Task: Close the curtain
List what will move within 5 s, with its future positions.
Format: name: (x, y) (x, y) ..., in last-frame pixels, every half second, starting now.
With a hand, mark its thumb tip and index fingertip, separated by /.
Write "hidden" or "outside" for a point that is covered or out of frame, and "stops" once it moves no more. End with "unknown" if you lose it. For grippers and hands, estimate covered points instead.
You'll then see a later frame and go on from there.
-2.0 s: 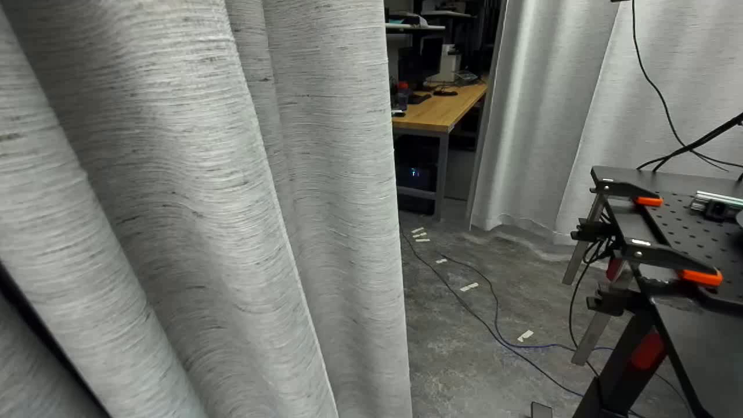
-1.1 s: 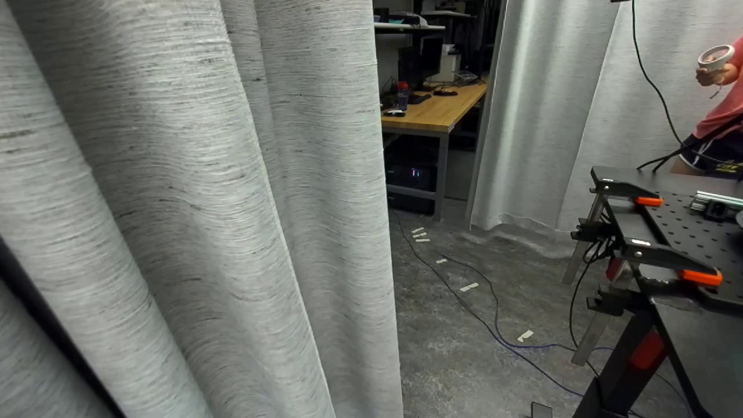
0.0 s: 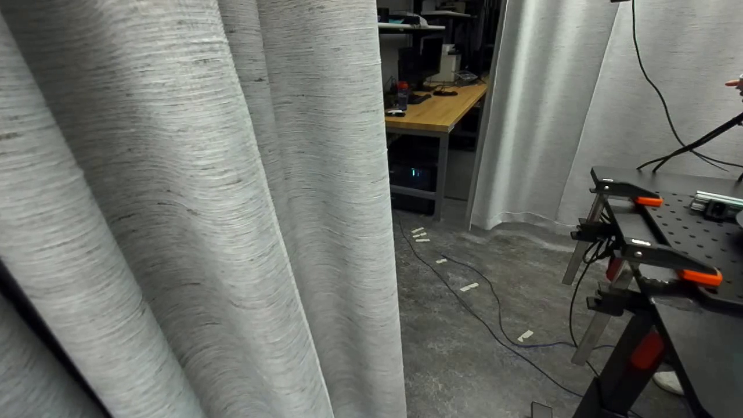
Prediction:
white VR controller: (742, 84) hidden (740, 82) (730, 78) (703, 75) (677, 72) (671, 68) (696, 66) (720, 75) (726, 80) (725, 79)
human hand: (742, 79)/(726, 84) (742, 83)/(729, 87) (738, 76)/(721, 82) (727, 70)/(706, 80) (700, 70)/(679, 77) (673, 70)/(652, 75) (667, 68)/(646, 72) (691, 66)/(672, 72) (717, 70)/(698, 80) stops

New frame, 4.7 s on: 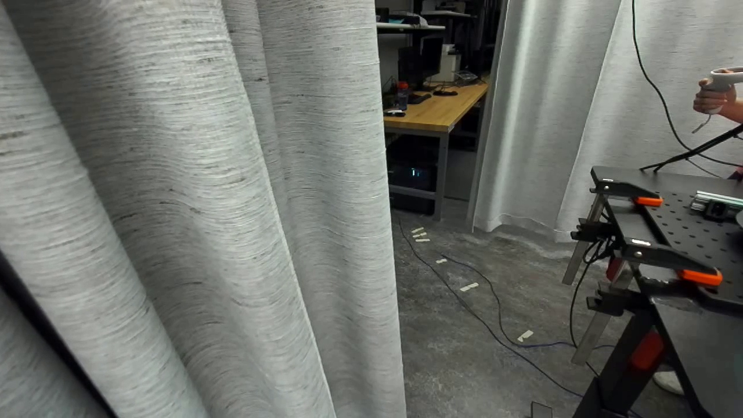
white VR controller: (723, 80) (727, 78) (731, 78) (731, 78) (718, 74) (692, 72) (671, 71) (670, 68) (679, 63) (688, 63) (711, 59)
human hand: (719, 75)/(700, 82) (720, 73)/(702, 79) (725, 73)/(708, 80) (725, 72)/(707, 80) (711, 69)/(693, 79) (686, 67)/(670, 77) (668, 70)/(653, 77) (669, 68)/(656, 77) (680, 63)/(668, 75) (690, 64)/(678, 75) (713, 60)/(700, 71)

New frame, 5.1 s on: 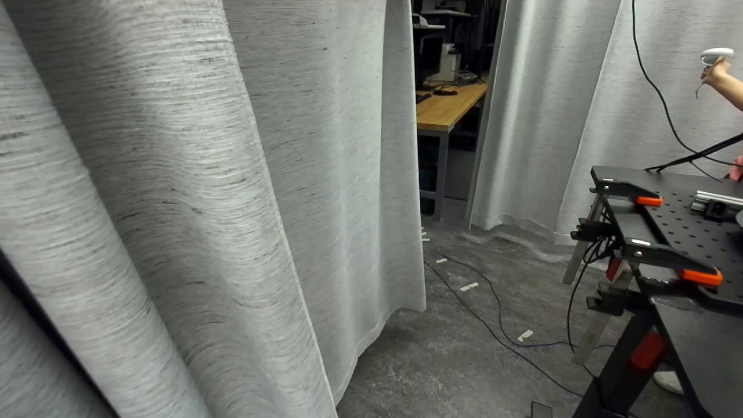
grey fabric curtain: (201, 200) (212, 199) (219, 199) (225, 200) (232, 200) (235, 200) (227, 207) (222, 207) (215, 207) (211, 208) (197, 208)
white VR controller: (714, 58) (736, 53) hidden hidden hidden (699, 61) (701, 62) (727, 63) (740, 70) hidden hidden
human hand: (716, 59)/(704, 71) (737, 58)/(729, 69) outside outside outside (702, 62)/(686, 71) (702, 62)/(682, 69) (727, 58)/(711, 69) (739, 65)/(719, 71) outside outside

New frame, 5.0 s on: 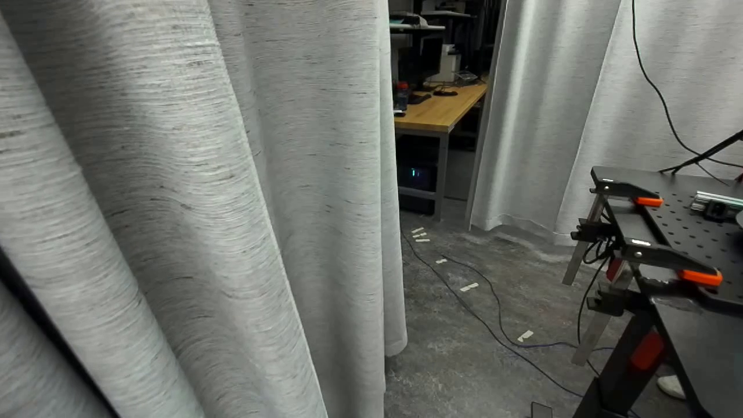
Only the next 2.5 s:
grey fabric curtain: (197, 208) (211, 205) (219, 204) stops

